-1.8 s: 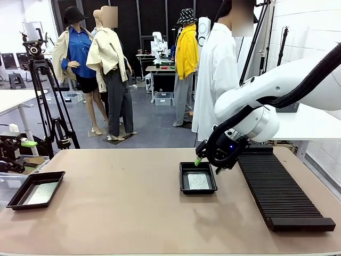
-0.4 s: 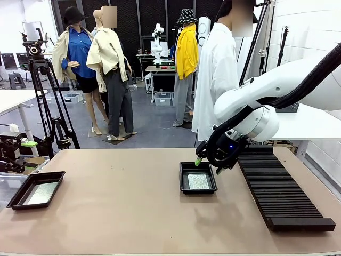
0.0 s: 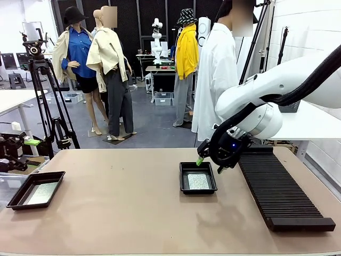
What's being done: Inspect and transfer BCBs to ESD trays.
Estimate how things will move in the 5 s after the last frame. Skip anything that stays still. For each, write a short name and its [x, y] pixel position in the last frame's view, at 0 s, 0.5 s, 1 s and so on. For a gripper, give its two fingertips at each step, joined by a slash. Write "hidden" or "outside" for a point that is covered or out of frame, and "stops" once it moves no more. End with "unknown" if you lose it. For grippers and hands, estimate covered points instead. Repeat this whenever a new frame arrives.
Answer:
robot's left gripper: [39, 144]/[40, 164] [57, 133]/[56, 154] [77, 129]/[72, 149] [95, 124]/[88, 145] [117, 113]/[107, 133] [143, 120]/[128, 136] [160, 127]/[142, 139] [174, 135]/[155, 144] [184, 148]/[165, 156] [191, 159]/[172, 166] [193, 170]/[173, 174]
robot's right gripper: [218, 172]/[199, 164] [233, 167]/[216, 156] [249, 164]/[234, 151] [268, 161]/[257, 146] [280, 165]/[272, 146] [282, 164]/[277, 146] [286, 164]/[286, 145] stops

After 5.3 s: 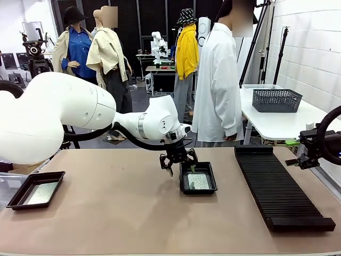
black tray holding a circuit board: [198, 178] [198, 178] [198, 178] [198, 178] [198, 178] [197, 179] [196, 180] [194, 180] [187, 179] [178, 180] [162, 183]
robot's left gripper: [193, 173]/[173, 176] [193, 173]/[173, 176] [193, 173]/[173, 176] [192, 174]/[174, 177] [189, 176]/[175, 177] [184, 178]/[181, 178] [183, 178]/[182, 178] [183, 178]/[182, 178] [178, 177]/[178, 177] [164, 178]/[163, 178] [149, 181]/[148, 181]

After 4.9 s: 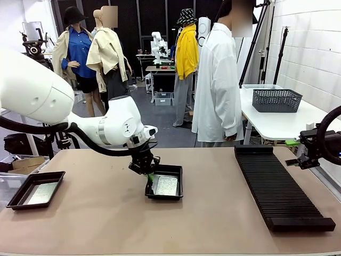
black tray holding a circuit board: [165, 182] [149, 186] [131, 188] [109, 189] [96, 189] [88, 190] [83, 191] stops
robot's left gripper: [152, 180]/[151, 180] [136, 184]/[135, 184] [117, 187]/[116, 187] [97, 189]/[97, 189] [82, 190]/[82, 190] [72, 189]/[72, 189] [69, 189]/[68, 189] [75, 187]/[65, 188] [80, 178]/[60, 182] stops

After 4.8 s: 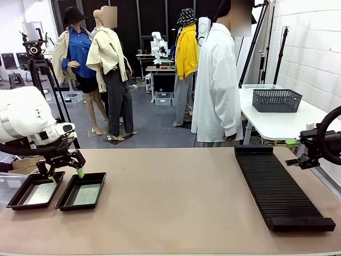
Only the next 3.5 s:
robot's left gripper: [81, 177]/[58, 183] [81, 177]/[58, 183] [81, 177]/[58, 183] [81, 175]/[59, 181] [72, 160]/[54, 172] [47, 150]/[36, 166] [25, 142]/[25, 163] [21, 141]/[23, 162]

